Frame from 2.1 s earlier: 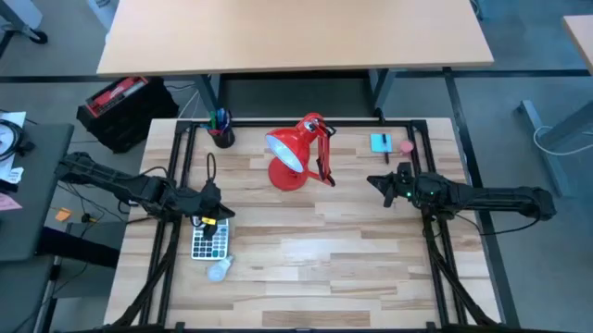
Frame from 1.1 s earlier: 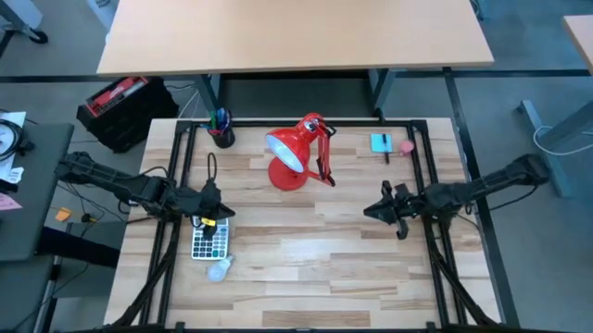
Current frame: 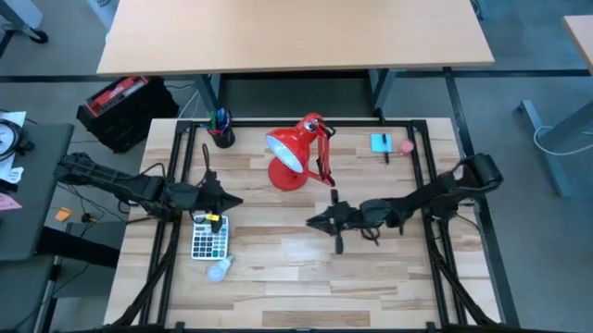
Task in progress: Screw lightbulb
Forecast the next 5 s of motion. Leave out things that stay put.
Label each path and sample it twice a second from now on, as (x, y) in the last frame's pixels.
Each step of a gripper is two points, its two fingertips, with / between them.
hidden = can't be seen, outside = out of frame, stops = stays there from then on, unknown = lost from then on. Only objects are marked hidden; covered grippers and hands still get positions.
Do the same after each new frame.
white light bulb: (220, 269) (220, 269) (220, 269) (238, 249) (257, 229) (273, 214) (285, 206) (297, 197) (304, 192) stops
robot's left gripper: (244, 200)/(244, 200) (235, 241)/(235, 241) (197, 260)/(197, 260) (221, 270)/(221, 270) (255, 250)/(255, 250) (244, 217)/(244, 217) (255, 212)/(255, 212) (265, 214)/(265, 214) (277, 182)/(277, 182) (272, 168)/(272, 169) (291, 155)/(289, 169)
robot's right gripper: (307, 224)/(307, 221) (308, 233)/(308, 230) (318, 222)/(318, 219) (319, 224)/(320, 221) (322, 229)/(322, 226) (331, 224)/(332, 222) (330, 222)/(331, 222) (337, 220)/(337, 220) (343, 208)/(344, 207) (342, 213)/(348, 204) (341, 211)/(348, 200)

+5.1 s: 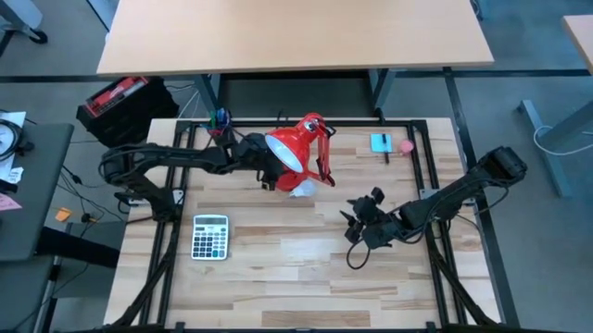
white light bulb: (302, 189) (302, 189) (302, 189) (302, 187) (303, 190) (306, 196) (301, 209) (296, 221) (296, 226) (300, 219) (305, 213)
robot's left gripper: (293, 152)/(292, 169) (303, 156)/(300, 173) (316, 160)/(313, 175) (312, 167)/(311, 172) (313, 162)/(313, 164) (304, 166)/(304, 167) (297, 171)/(298, 172) (296, 169)/(298, 171) (291, 161)/(298, 173) (263, 172)/(270, 187) (259, 175)/(265, 190)
robot's right gripper: (341, 211)/(347, 201) (337, 216)/(343, 206) (334, 223)/(339, 212) (335, 223)/(338, 214) (338, 222)/(341, 214) (331, 223)/(334, 215) (331, 230)/(334, 220) (328, 232)/(331, 221) (327, 230)/(332, 219) (311, 237)/(318, 220) (301, 221)/(309, 205)

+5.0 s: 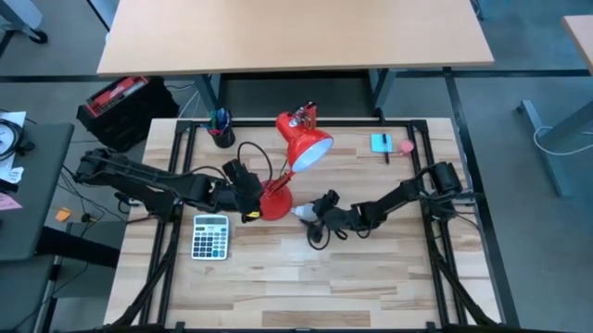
robot's right gripper: (301, 221)/(309, 205) (303, 226)/(308, 212) (302, 232)/(309, 213) (305, 235)/(311, 217) (306, 230)/(311, 212) (303, 227)/(308, 209) stops

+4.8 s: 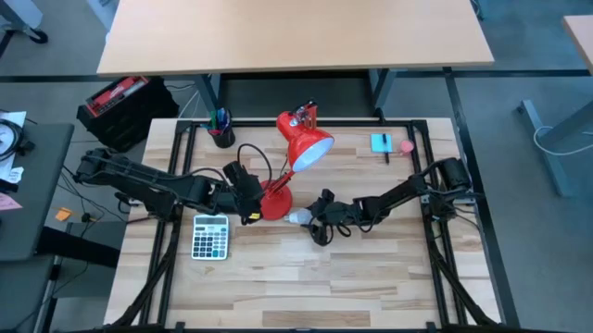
white light bulb: (298, 216) (318, 211) (338, 194) (340, 174) (329, 160) (327, 153) (324, 150) (321, 152) (315, 154) (314, 148) (315, 143)
robot's left gripper: (259, 177)/(266, 192) (257, 172)/(264, 187) (254, 157)/(263, 172) (238, 132)/(248, 148) (254, 109)/(261, 127) (267, 108)/(274, 126) (274, 111)/(280, 131) (275, 116)/(281, 135) (277, 119)/(283, 139) (279, 127)/(284, 147) (277, 122)/(282, 142)
robot's right gripper: (303, 225)/(306, 210) (316, 221)/(322, 206) (339, 206)/(348, 190) (338, 188)/(352, 174) (326, 172)/(338, 160) (325, 160)/(338, 147) (321, 157)/(333, 144) (318, 159)/(332, 145) (311, 162)/(322, 149) (312, 158)/(323, 144) (314, 150)/(323, 138)

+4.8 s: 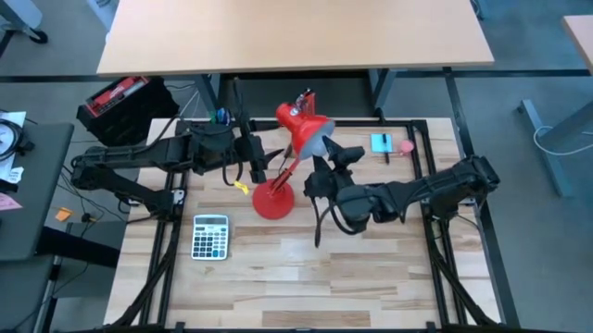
white light bulb: (315, 143) (315, 142) (337, 141) (349, 141) (357, 142) (358, 142) (350, 147) (333, 153) (328, 147) (324, 142) (320, 141)
robot's left gripper: (278, 126)/(283, 146) (280, 122)/(285, 141) (277, 117)/(284, 136) (285, 115)/(290, 133) (308, 116)/(315, 131) (311, 116)/(315, 123) (318, 127)/(319, 131) (319, 128)/(320, 131) (320, 134)/(321, 137) (317, 127)/(319, 130) (317, 126)/(319, 129)
robot's right gripper: (314, 152)/(323, 139) (314, 151)/(322, 139) (336, 153)/(346, 135) (339, 154)/(349, 137) (357, 155)/(368, 136) (357, 150)/(368, 132) (354, 163)/(364, 145) (329, 164)/(339, 149) (326, 154)/(338, 140) (321, 148)/(332, 135) (318, 147)/(328, 134)

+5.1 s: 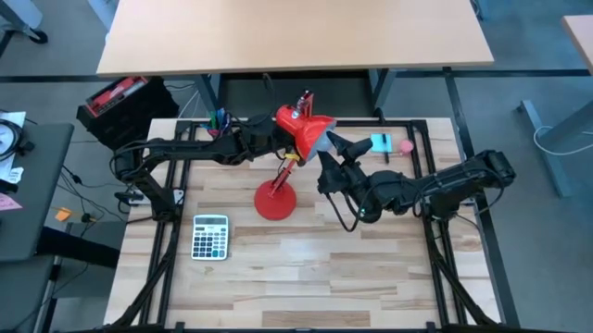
robot's right gripper: (318, 145)/(328, 132) (316, 143)/(321, 131) (315, 141)/(323, 128) (312, 145)/(325, 131) (305, 149)/(319, 133) (306, 148)/(319, 133) (306, 146)/(318, 133) (307, 144)/(317, 138) stops

